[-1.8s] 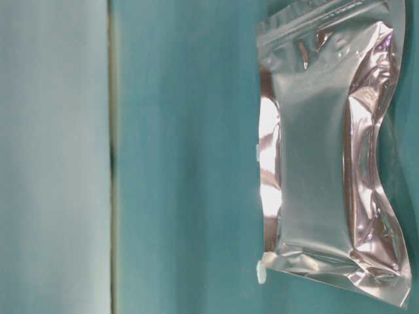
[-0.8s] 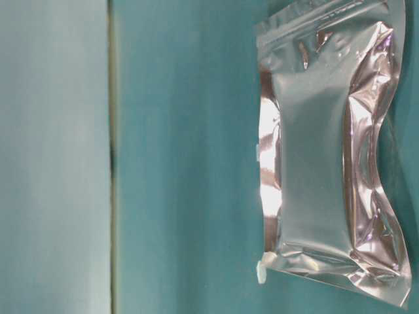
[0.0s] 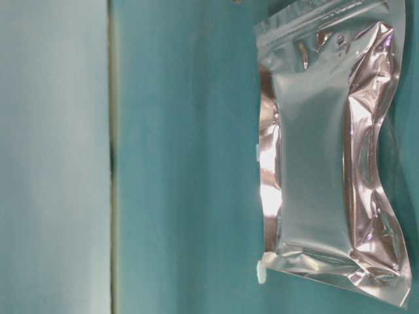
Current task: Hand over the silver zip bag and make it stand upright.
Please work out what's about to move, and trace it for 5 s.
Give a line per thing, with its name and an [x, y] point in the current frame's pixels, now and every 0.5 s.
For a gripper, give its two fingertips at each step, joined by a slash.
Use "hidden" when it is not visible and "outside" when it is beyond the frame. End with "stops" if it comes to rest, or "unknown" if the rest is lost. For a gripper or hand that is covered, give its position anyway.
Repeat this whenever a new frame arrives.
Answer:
silver zip bag: [329, 148] [329, 148] [329, 148] [329, 148] [329, 148] [329, 148] [329, 148] [328, 147] [318, 148] [276, 139] [206, 114]
left gripper: [236, 1]/[262, 0] [224, 11]/[265, 0] [248, 24]/[278, 8] [272, 36]/[292, 15] [285, 50]/[301, 26] [287, 59]/[305, 37] [291, 64]/[308, 47] [303, 77]/[316, 66] [300, 77]/[303, 75] [236, 81]/[238, 79] [136, 83]/[138, 80]

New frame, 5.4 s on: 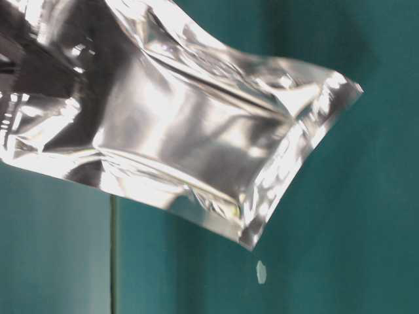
silver zip bag: [160, 102] [92, 94] [88, 129] [111, 137] [126, 138] [126, 141] [126, 145] [128, 147] [131, 148] stops
left gripper: [74, 85]/[77, 83] [38, 93]/[40, 92] [30, 130]/[31, 129] [65, 142]/[66, 141] [86, 144]/[87, 143] [87, 148]/[88, 147] [87, 153]/[88, 151] [92, 155]/[93, 153] [98, 155]/[98, 154] stops
right gripper: outside outside outside outside outside outside outside outside [158, 251]/[142, 243] [190, 179]/[169, 188] [212, 144]/[187, 161]

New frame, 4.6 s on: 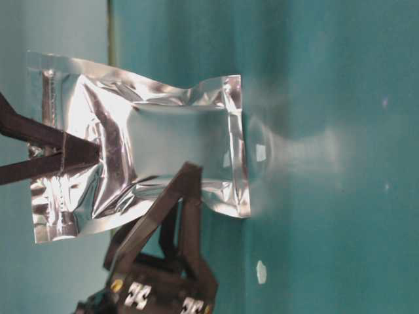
silver zip bag: [132, 147] [132, 147] [135, 146] [138, 144] [141, 143] [141, 142] [139, 141] [137, 141] [137, 141] [137, 147] [137, 151]
left gripper: [99, 154]/[100, 152] [100, 154]/[101, 153] [104, 151]/[105, 150] [108, 148]/[109, 147] [112, 148]/[112, 146] [122, 151]/[104, 147] [106, 161]/[68, 150] [21, 149]/[10, 139] outside outside outside
right gripper: [193, 165]/[174, 178] [217, 139]/[191, 157] [218, 136]/[203, 147] [219, 133]/[214, 137] [221, 132]/[217, 136] [222, 133]/[217, 137] [220, 133]/[216, 137] [220, 133]/[216, 137] [221, 134]/[216, 138] [221, 139]/[216, 143] [221, 143]/[217, 146]

